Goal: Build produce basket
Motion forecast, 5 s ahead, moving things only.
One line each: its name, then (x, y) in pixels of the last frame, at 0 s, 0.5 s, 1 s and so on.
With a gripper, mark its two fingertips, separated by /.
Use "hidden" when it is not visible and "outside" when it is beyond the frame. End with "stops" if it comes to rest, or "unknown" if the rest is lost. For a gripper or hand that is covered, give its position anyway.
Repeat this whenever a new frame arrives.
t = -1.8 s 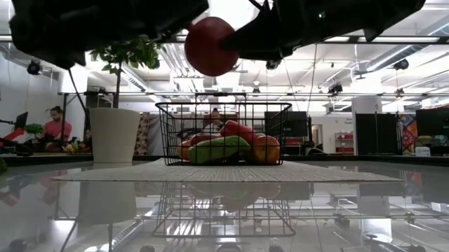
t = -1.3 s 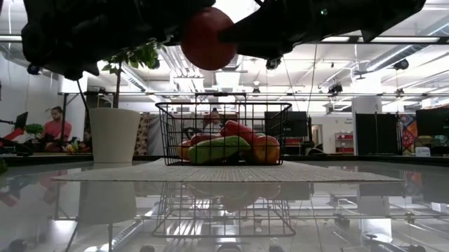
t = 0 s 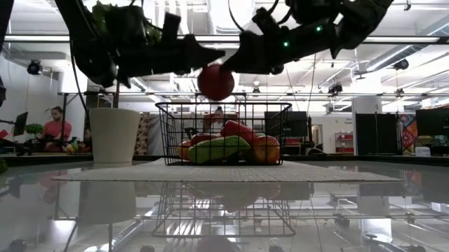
red pomegranate: (215, 82) (202, 102) (190, 120) (190, 122) (188, 125) stops
robot's left gripper: (222, 50)/(222, 50) (212, 86)/(212, 86) (205, 96)/(205, 96) (203, 97)/(206, 97) (202, 82)/(207, 82) (205, 21)/(208, 15) (93, 95)/(95, 88) outside outside outside outside
robot's right gripper: (221, 68)/(234, 71) (232, 85)/(246, 83) (236, 87)/(250, 86) (237, 90)/(251, 89) (242, 76)/(256, 77) (255, 54)/(262, 58) (259, 56)/(263, 60) (260, 58)/(263, 61) (260, 58)/(263, 61) (259, 57)/(264, 62) (261, 62)/(266, 66)

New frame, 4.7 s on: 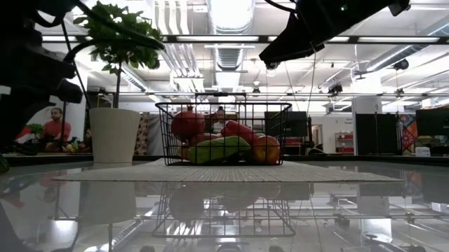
bunch of red grapes: hidden hidden hidden hidden (34, 156) (60, 155) (65, 155) (65, 155) (65, 153) (66, 150) (67, 147)
robot's left gripper: outside outside outside outside (107, 94)/(107, 94) (126, 69)/(126, 69) (107, 80)/(107, 80) (111, 74)/(111, 74) (108, 44)/(108, 44) (109, 45)/(109, 45) (129, 25)/(129, 25)
robot's right gripper: (259, 57)/(264, 62) (263, 66)/(267, 69) (265, 71)/(269, 74) (266, 71)/(270, 74) (266, 72)/(270, 76) (217, 76)/(221, 84) (147, 110)/(161, 108) (119, 152)/(140, 148) (113, 170)/(128, 165) (121, 167)/(121, 167) (125, 107)/(125, 107)

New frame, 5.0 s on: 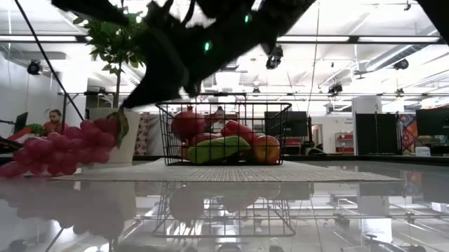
bunch of red grapes: (67, 147) (101, 131) (133, 107) (178, 78) (198, 74) (189, 108) (193, 127) (189, 131) (184, 133) stops
robot's left gripper: (129, 25)/(129, 25) (131, 9)/(131, 9) (133, 14)/(133, 14) (133, 12)/(133, 12) (134, 8)/(134, 8) (135, 7)/(135, 7) (135, 8)/(135, 8) (138, 14)/(138, 14) outside (172, 16)/(171, 16) (148, 33)/(148, 33)
robot's right gripper: (125, 107)/(125, 107) (132, 63)/(132, 63) (133, 30)/(133, 30) outside (198, 24)/(198, 24) (187, 53)/(187, 53) (209, 86)/(209, 86) (217, 95)/(218, 95) (225, 71)/(231, 73) (272, 54)/(271, 56) (307, 61)/(306, 62)

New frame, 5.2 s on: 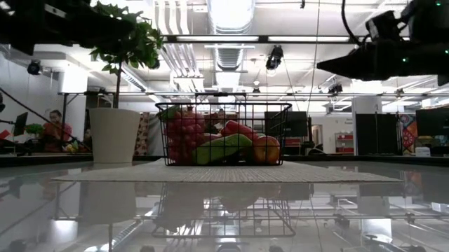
robot's left gripper: (135, 26)/(135, 26) (109, 22)/(109, 22) (106, 35)/(106, 35) (107, 40)/(107, 40) (108, 43)/(108, 43) stops
robot's right gripper: (317, 65)/(316, 65) (326, 59)/(325, 60) (330, 50)/(329, 51) (331, 52)/(329, 56) stops

